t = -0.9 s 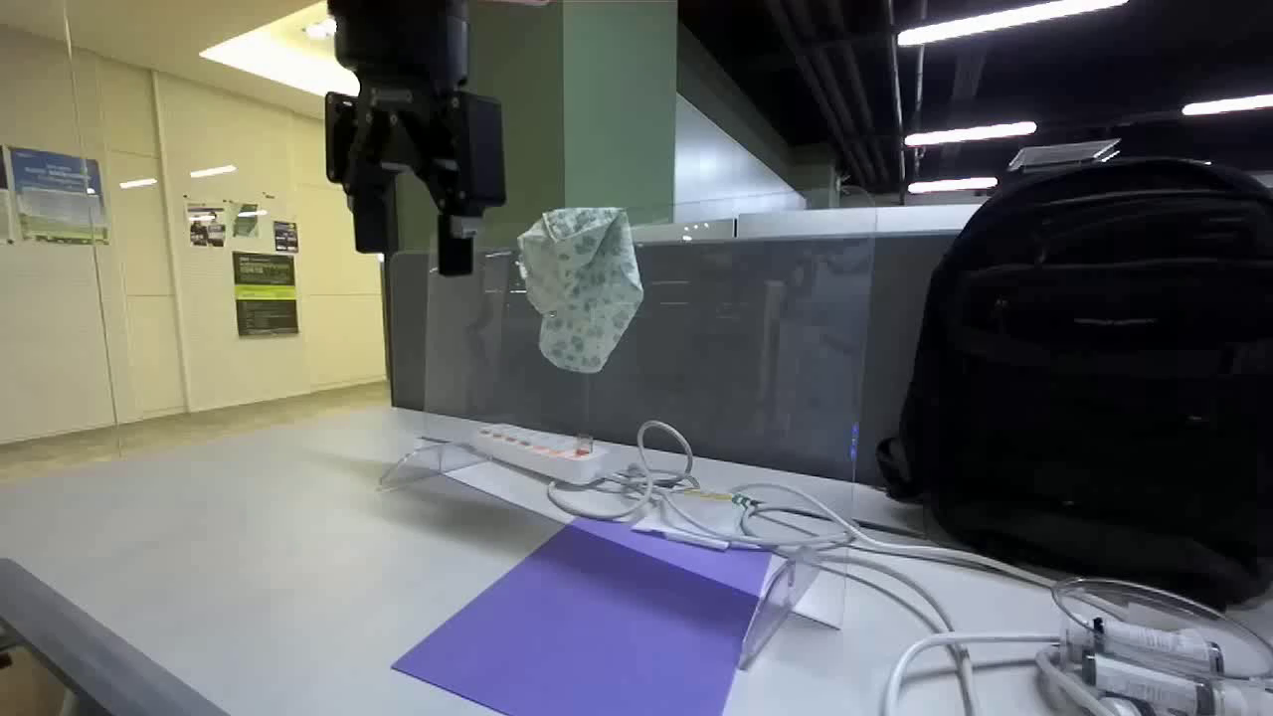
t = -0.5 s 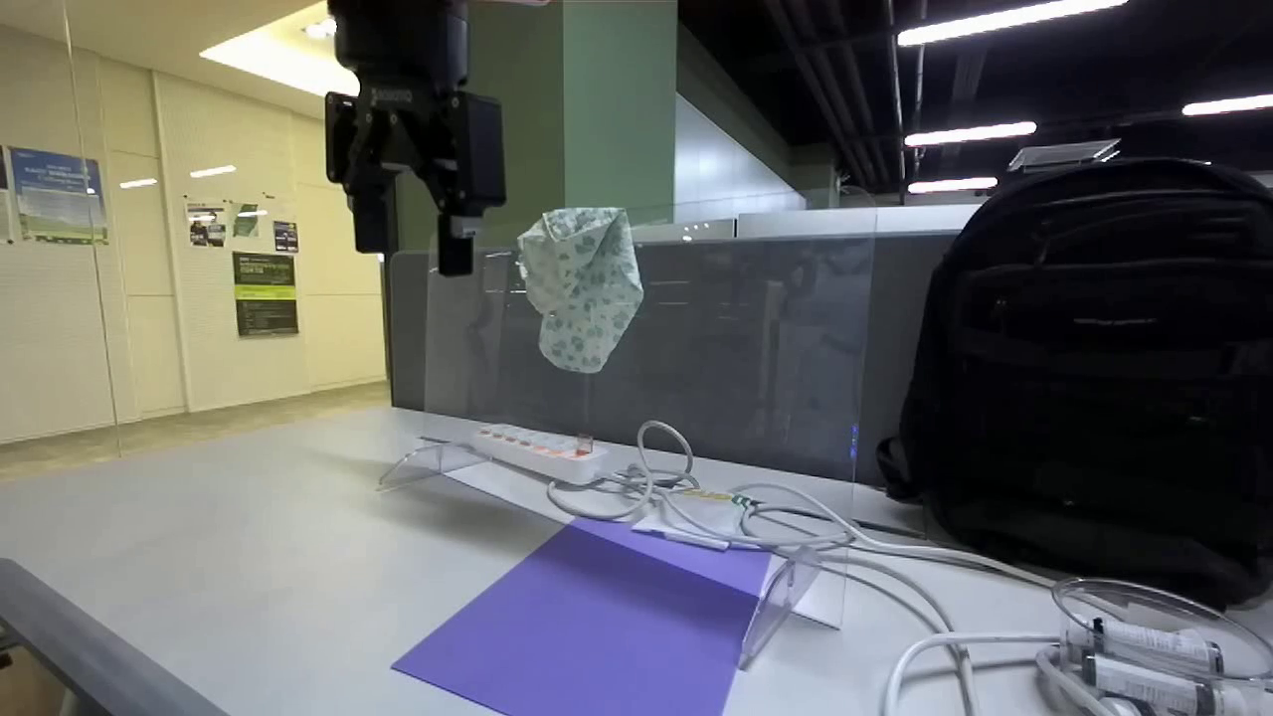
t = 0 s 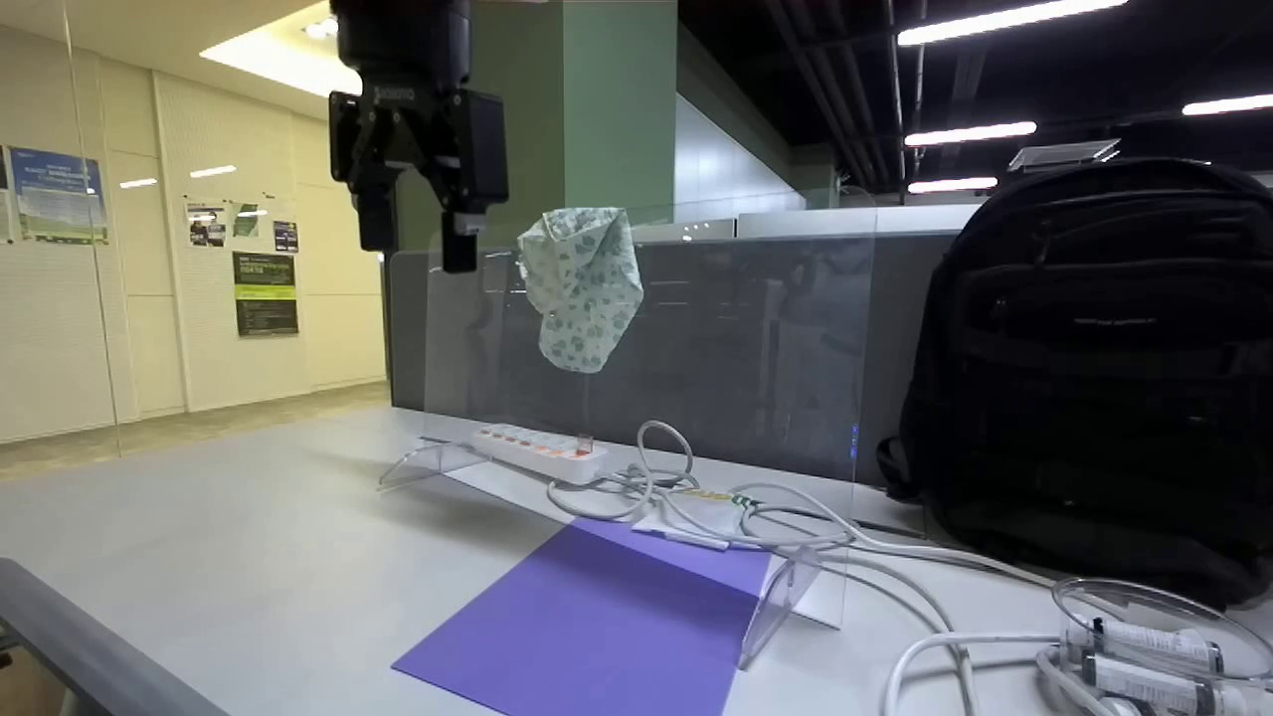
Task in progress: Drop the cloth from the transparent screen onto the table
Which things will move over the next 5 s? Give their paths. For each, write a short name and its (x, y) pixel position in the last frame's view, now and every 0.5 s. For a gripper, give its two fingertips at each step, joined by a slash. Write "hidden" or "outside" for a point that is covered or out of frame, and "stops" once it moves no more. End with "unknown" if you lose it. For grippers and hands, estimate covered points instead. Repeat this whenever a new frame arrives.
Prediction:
gripper: (461, 267)/(383, 249) (549, 206)/(478, 205) (612, 162)/(542, 169) (617, 165)/(548, 173) (629, 188)/(561, 196) (597, 214)/(533, 219) (587, 224)/(525, 227) (611, 231)/(580, 232) (604, 235)/(601, 235) (585, 236)/(550, 238) (596, 232)/(531, 239)

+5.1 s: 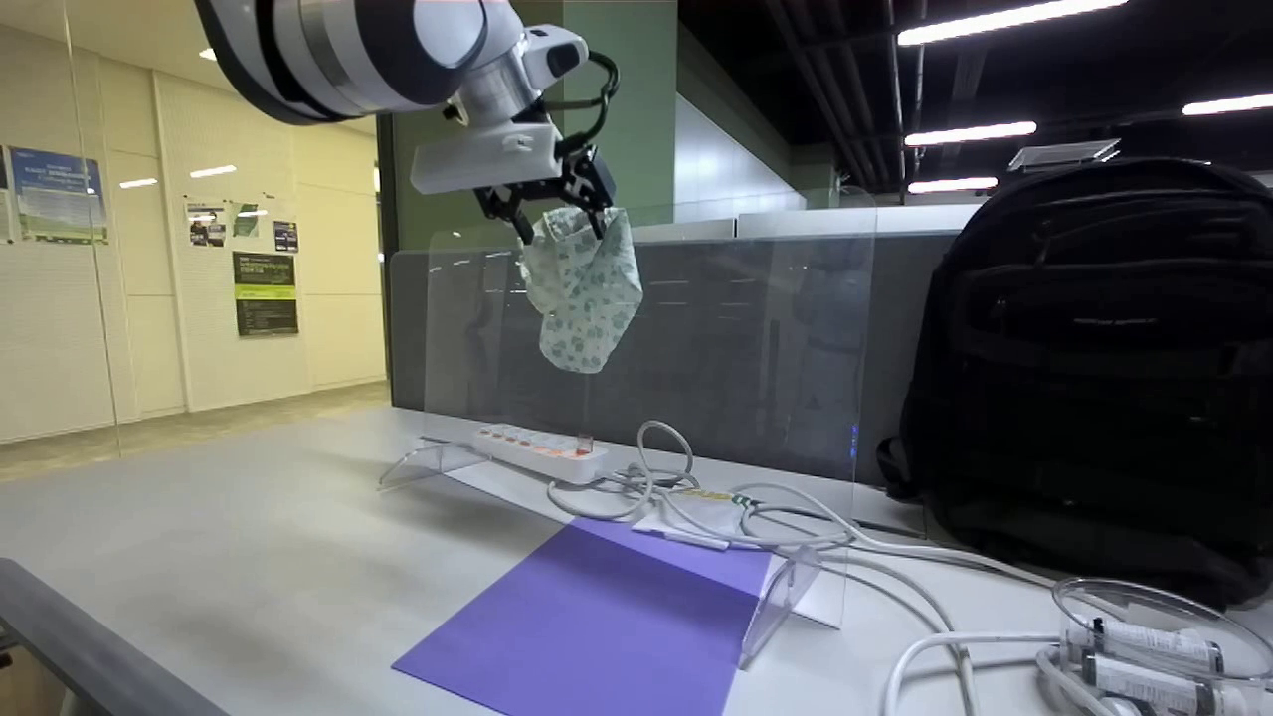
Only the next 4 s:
pale green patterned cloth: (581, 284) (581, 284) (578, 284) (576, 283) (566, 281) (533, 315) (512, 384) (503, 486) (497, 547)
gripper: (599, 233)/(533, 240) (614, 234)/(548, 243) (602, 235)/(560, 242) (581, 242)/(573, 243) (544, 271)/(543, 271) (491, 332)/(489, 332) (477, 359)/(475, 359) (479, 370)/(469, 370) (498, 373)/(445, 371)

